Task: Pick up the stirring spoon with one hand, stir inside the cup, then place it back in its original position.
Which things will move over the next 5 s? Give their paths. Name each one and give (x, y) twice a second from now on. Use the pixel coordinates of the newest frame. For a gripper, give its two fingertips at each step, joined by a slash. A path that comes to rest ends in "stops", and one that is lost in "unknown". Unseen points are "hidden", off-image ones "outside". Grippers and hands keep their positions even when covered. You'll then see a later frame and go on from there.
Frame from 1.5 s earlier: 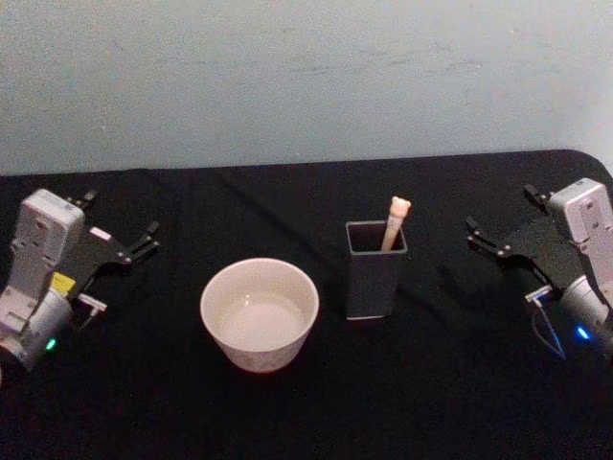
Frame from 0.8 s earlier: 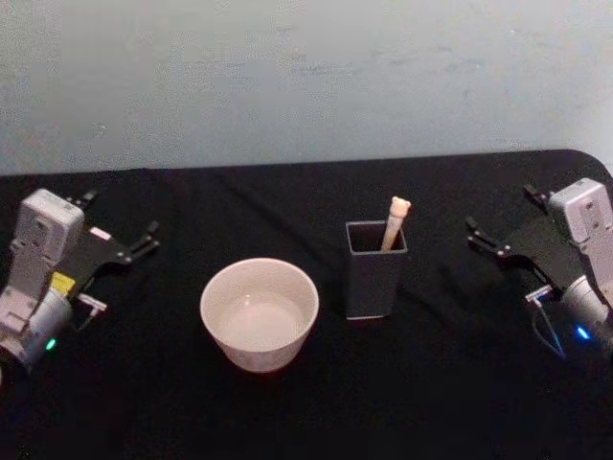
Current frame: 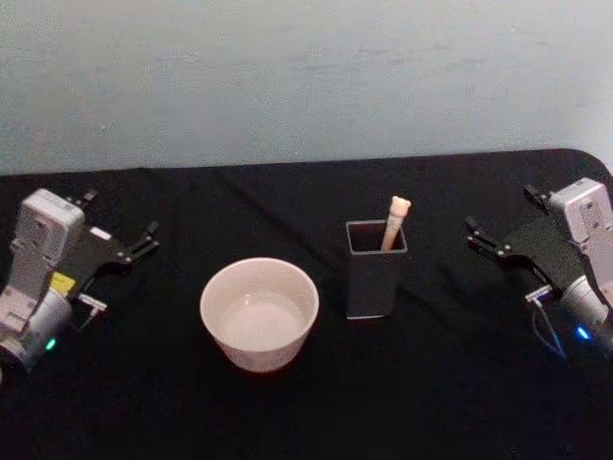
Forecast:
metal spoon with cream handle: (385, 251) (385, 251) (385, 251) (385, 251) (385, 251) (385, 251) (385, 251) (385, 251) (385, 251) (385, 251) (383, 236)
robot's right gripper: (474, 222)/(529, 192) (474, 222)/(529, 192) (470, 220)/(524, 190) (441, 218)/(489, 191) (410, 234)/(448, 206) (385, 227)/(420, 197) (375, 224)/(410, 193) (378, 221)/(409, 194) (386, 214)/(402, 200) (392, 211)/(400, 204) (390, 196)/(398, 188)

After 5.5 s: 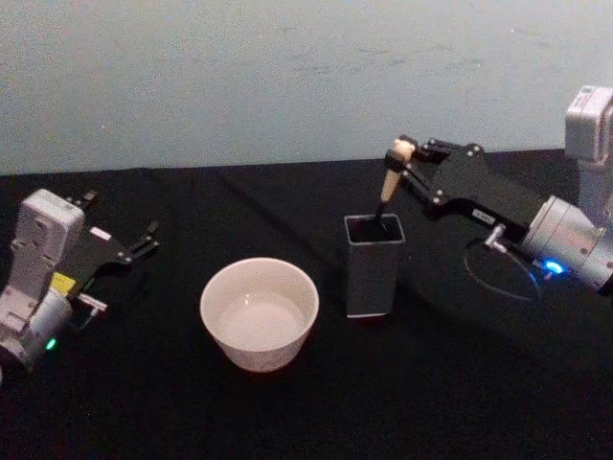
metal spoon with cream handle: (385, 196) (385, 162) (343, 171) (296, 212) (269, 244) (261, 259) (260, 266) (265, 275) (274, 286) (262, 302) (262, 280)
robot's right gripper: (393, 156)/(402, 146) (399, 121)/(409, 111) (358, 126)/(367, 114) (297, 165)/(305, 153) (265, 215)/(271, 202) (256, 226)/(263, 213) (253, 236)/(260, 223) (261, 234)/(268, 221) (277, 245)/(283, 231) (258, 272)/(264, 257) (247, 249)/(254, 235)

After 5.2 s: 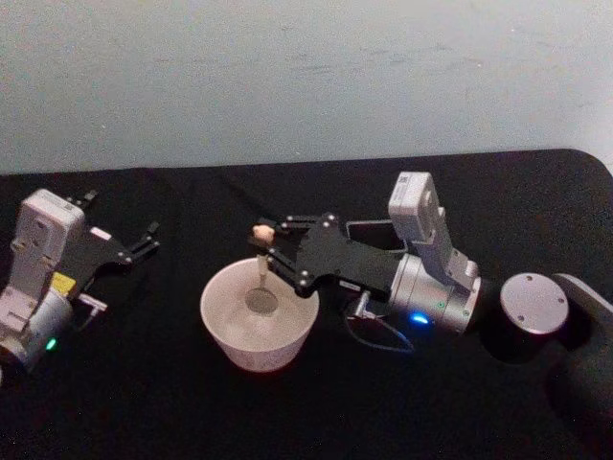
metal spoon with cream handle: (262, 271) (273, 281) (280, 286) (275, 276) (269, 265) (265, 279) (261, 294) (258, 299) (266, 276) (282, 273) (284, 291)
robot's right gripper: (254, 241)/(260, 228) (277, 238)/(285, 225) (272, 262)/(279, 249) (248, 253)/(254, 239) (263, 232)/(270, 220) (285, 237)/(292, 224) (282, 263)/(289, 250) (250, 270)/(257, 257) (261, 242)/(268, 229) (278, 239)/(286, 227) (282, 260)/(289, 247)

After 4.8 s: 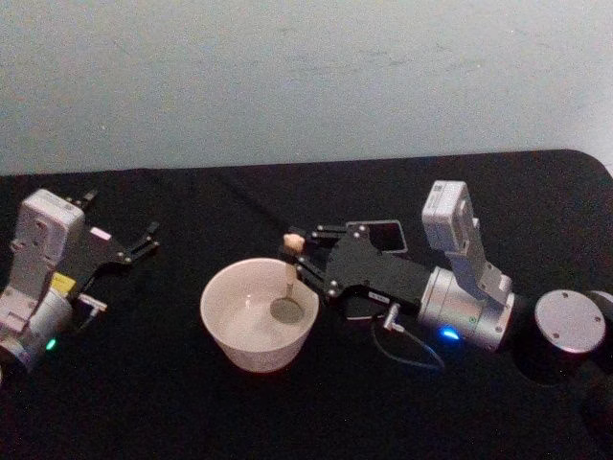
metal spoon with cream handle: (289, 280) (270, 295) (257, 285) (268, 268) (283, 233) (313, 205) (351, 191) (389, 177) (391, 187) (391, 194) (386, 209)
robot's right gripper: (285, 248)/(293, 236) (266, 271)/(273, 258) (249, 249)/(256, 236) (266, 231)/(274, 218) (279, 206)/(287, 193) (321, 136)/(331, 123) (378, 124)/(388, 111) (398, 140)/(408, 128) (400, 151)/(409, 139) (399, 157)/(409, 145) (392, 170)/(401, 158)

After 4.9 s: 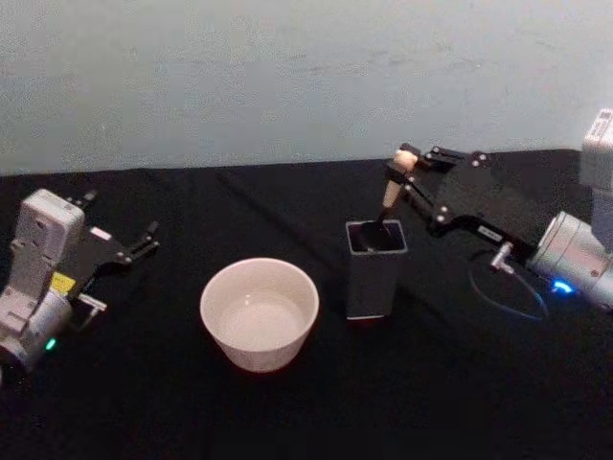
metal spoon with cream handle: (388, 203) (376, 234) (373, 250) (372, 258) (373, 256) (375, 254) (377, 252) (382, 250) stops
robot's right gripper: (395, 164)/(404, 152) (378, 196)/(386, 185) (372, 214)/(380, 203) (370, 223)/(378, 212) (370, 229)/(378, 219) (365, 232)/(380, 213) (356, 242)/(388, 202) (357, 231)/(395, 186) (427, 143)/(482, 117) (431, 201)/(483, 182) (431, 202)/(483, 182)

